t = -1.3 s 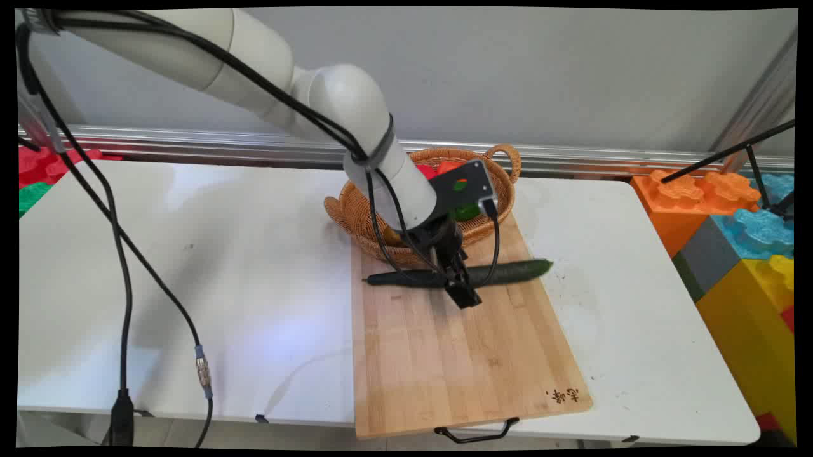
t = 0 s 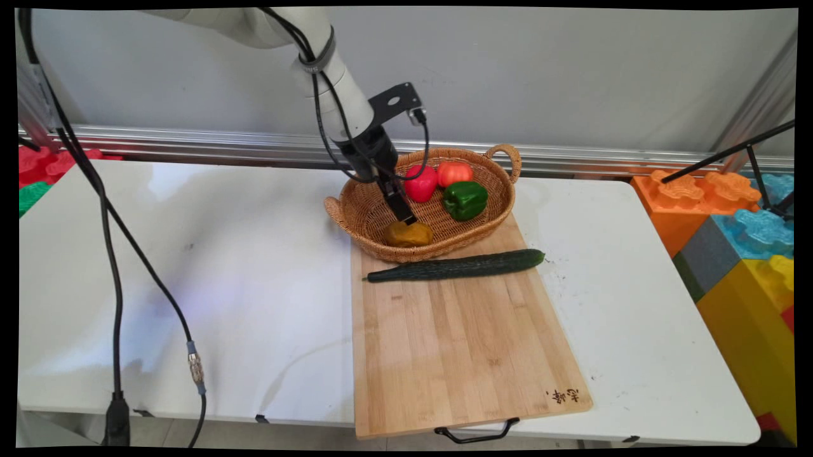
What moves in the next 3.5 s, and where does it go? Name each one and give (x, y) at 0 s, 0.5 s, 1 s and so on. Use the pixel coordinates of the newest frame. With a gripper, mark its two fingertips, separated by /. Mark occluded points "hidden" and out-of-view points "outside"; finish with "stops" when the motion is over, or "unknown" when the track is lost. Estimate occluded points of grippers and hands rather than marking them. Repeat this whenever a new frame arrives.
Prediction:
yellow-brown potato: (408, 235) (408, 235) (408, 235) (410, 227) (426, 195) (456, 200) (483, 236) (493, 277)
black robot gripper: (410, 221)/(404, 197) (413, 232)/(407, 210) (416, 242)/(410, 224) (421, 236)/(413, 218) (439, 204)/(429, 186) (473, 210)/(461, 190) (502, 247)/(489, 225) (512, 288)/(499, 265)

